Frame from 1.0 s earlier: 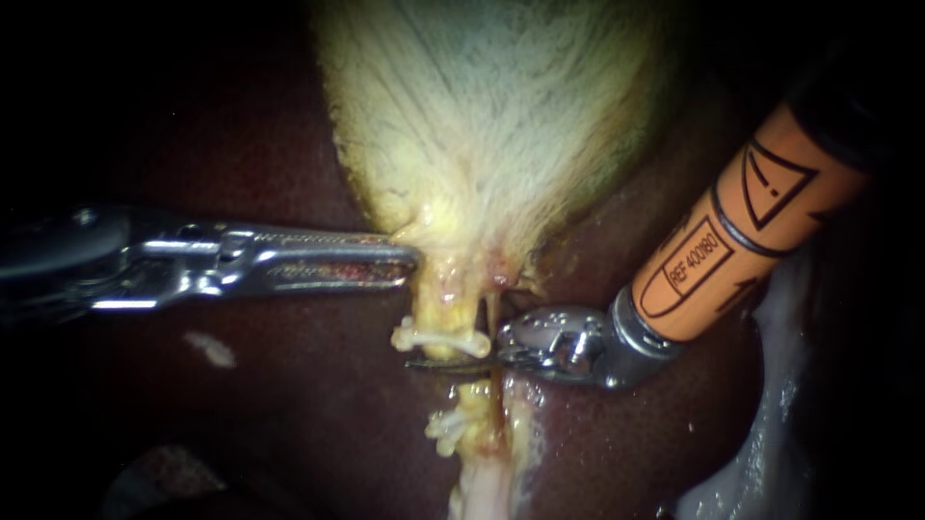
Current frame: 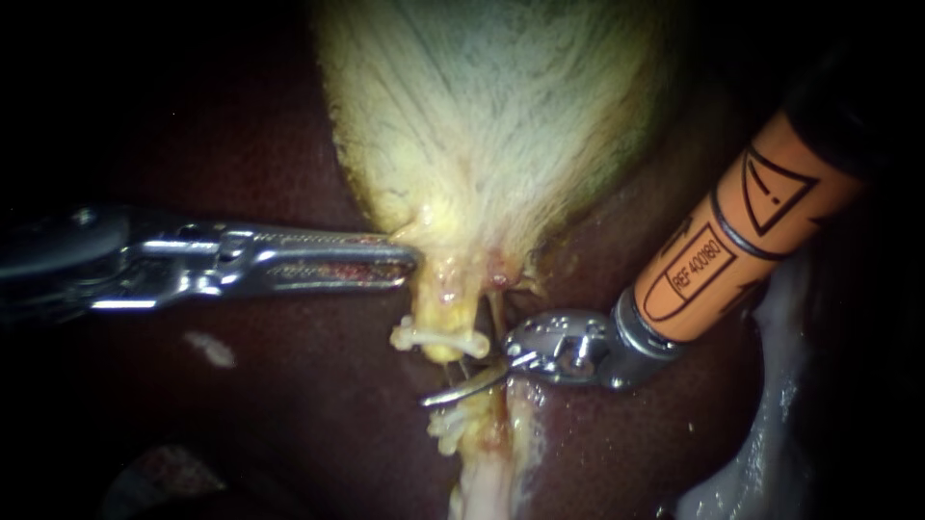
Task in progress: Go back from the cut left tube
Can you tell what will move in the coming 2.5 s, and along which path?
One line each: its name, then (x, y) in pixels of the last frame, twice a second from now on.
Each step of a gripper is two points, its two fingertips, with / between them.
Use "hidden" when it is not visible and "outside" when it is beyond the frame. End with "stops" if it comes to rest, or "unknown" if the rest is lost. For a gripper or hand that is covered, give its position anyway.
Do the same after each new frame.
left gripper: (419, 254)/(418, 264) (418, 252)/(417, 262) (414, 247)/(413, 258) (409, 244)/(408, 256) (423, 247)/(421, 257) (465, 256)/(461, 267)
right gripper (scissors): (428, 396)/(422, 403) (429, 401)/(432, 431) (462, 379)/(478, 446) (542, 321)/(561, 396) (549, 293)/(564, 371) (568, 293)/(585, 373)

